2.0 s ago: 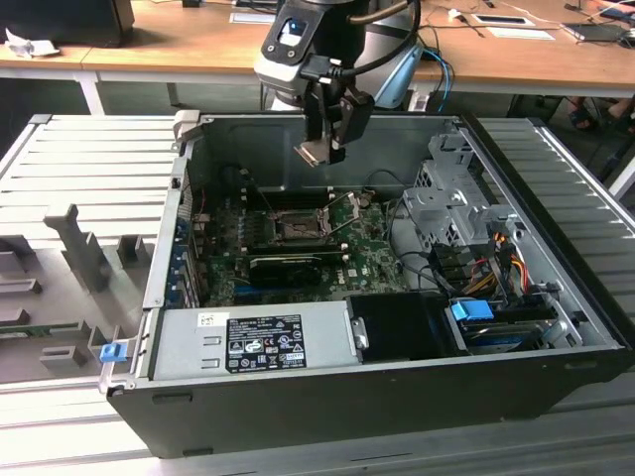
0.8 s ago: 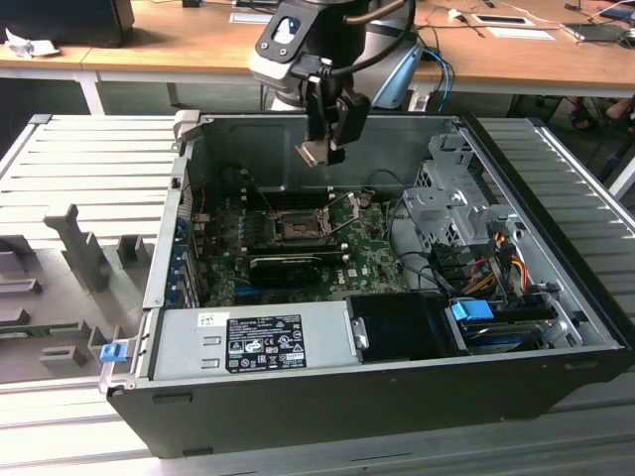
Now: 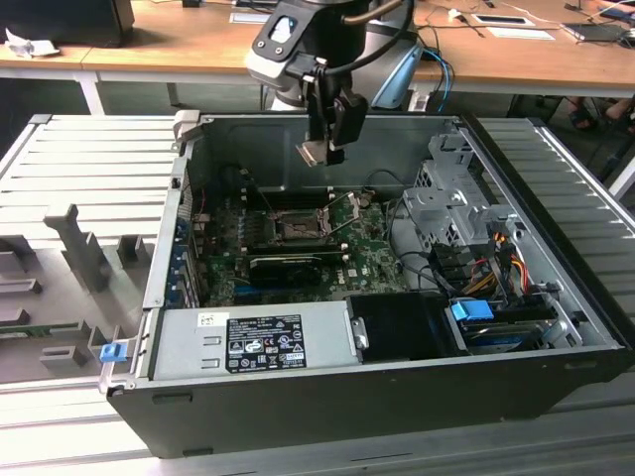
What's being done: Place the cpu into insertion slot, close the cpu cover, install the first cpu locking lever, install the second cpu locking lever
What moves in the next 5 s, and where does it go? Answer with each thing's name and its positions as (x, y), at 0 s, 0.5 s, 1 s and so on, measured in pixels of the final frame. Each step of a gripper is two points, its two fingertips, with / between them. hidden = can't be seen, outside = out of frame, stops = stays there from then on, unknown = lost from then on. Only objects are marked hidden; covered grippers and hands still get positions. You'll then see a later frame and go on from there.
silver square CPU: (319, 152) (320, 152) (321, 152) (322, 153) (322, 155) (322, 162) (321, 168) (321, 173) (321, 176) (320, 180) (320, 182)
gripper: (333, 162)/(318, 142) (332, 162)/(320, 142) (332, 163)/(320, 142) (331, 164)/(322, 143) (330, 166)/(324, 145) (328, 172)/(325, 150) (327, 179)/(324, 157) (327, 184)/(324, 163) (327, 188)/(324, 166) (326, 192)/(323, 170) (326, 194)/(323, 172)

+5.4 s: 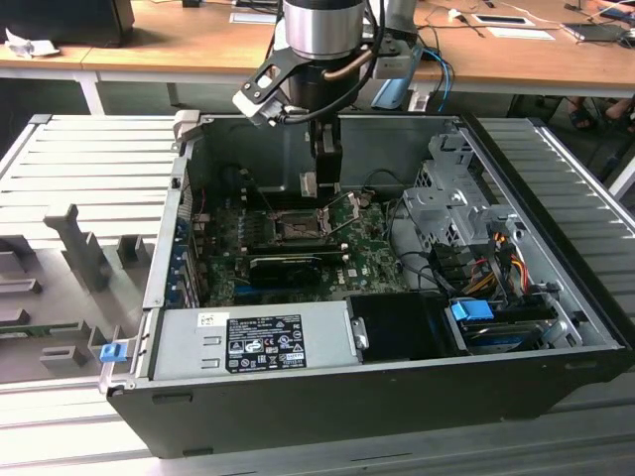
silver square CPU: (319, 184) (319, 190) (319, 193) (318, 196) (317, 199) (317, 201) (316, 204) (312, 208) (309, 211) stops
gripper: (326, 197)/(323, 175) (325, 203)/(322, 181) (324, 206)/(322, 184) (324, 208)/(321, 187) (324, 211)/(321, 189) (324, 213)/(319, 191) (322, 217)/(318, 196) (317, 221)/(315, 200) (313, 223)/(311, 202) stops

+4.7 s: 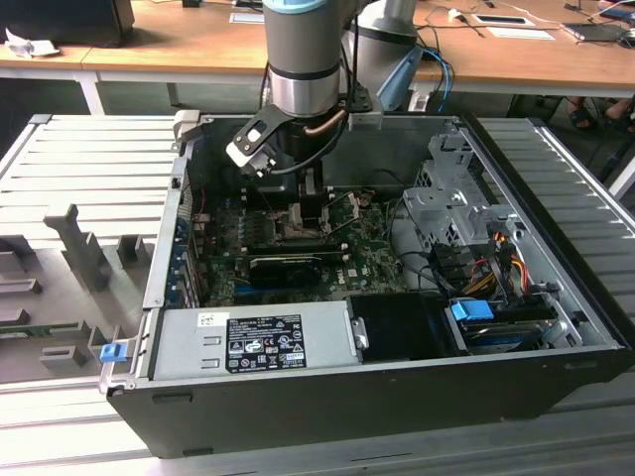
gripper: (311, 227)/(310, 206) (310, 226)/(308, 206) (308, 228)/(306, 208) (303, 235)/(301, 214) (304, 237)/(302, 216) (304, 239)/(302, 218) (304, 240)/(302, 218) (304, 238)/(302, 214) (303, 231)/(302, 215) (303, 221)/(303, 221) (303, 219)/(303, 219)

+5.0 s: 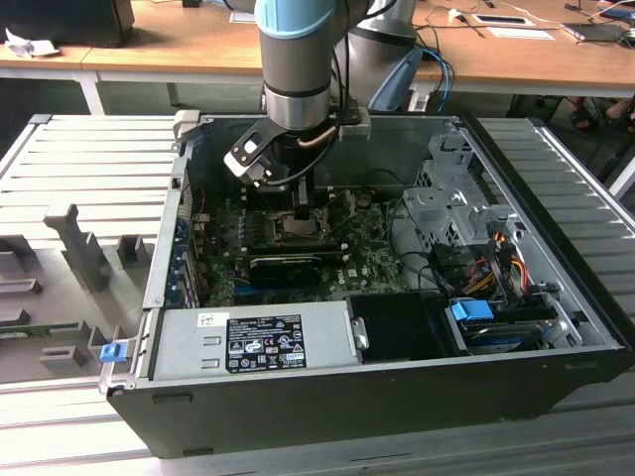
gripper: (303, 219)/(303, 219) (303, 216)/(303, 216) (306, 215)/(306, 215) (306, 214)/(306, 213) (306, 209)/(306, 209) (306, 207)/(306, 207) (310, 207)/(310, 207) (315, 207)/(315, 206) (315, 206)/(315, 205) (317, 204)/(317, 204) (323, 199)/(323, 199)

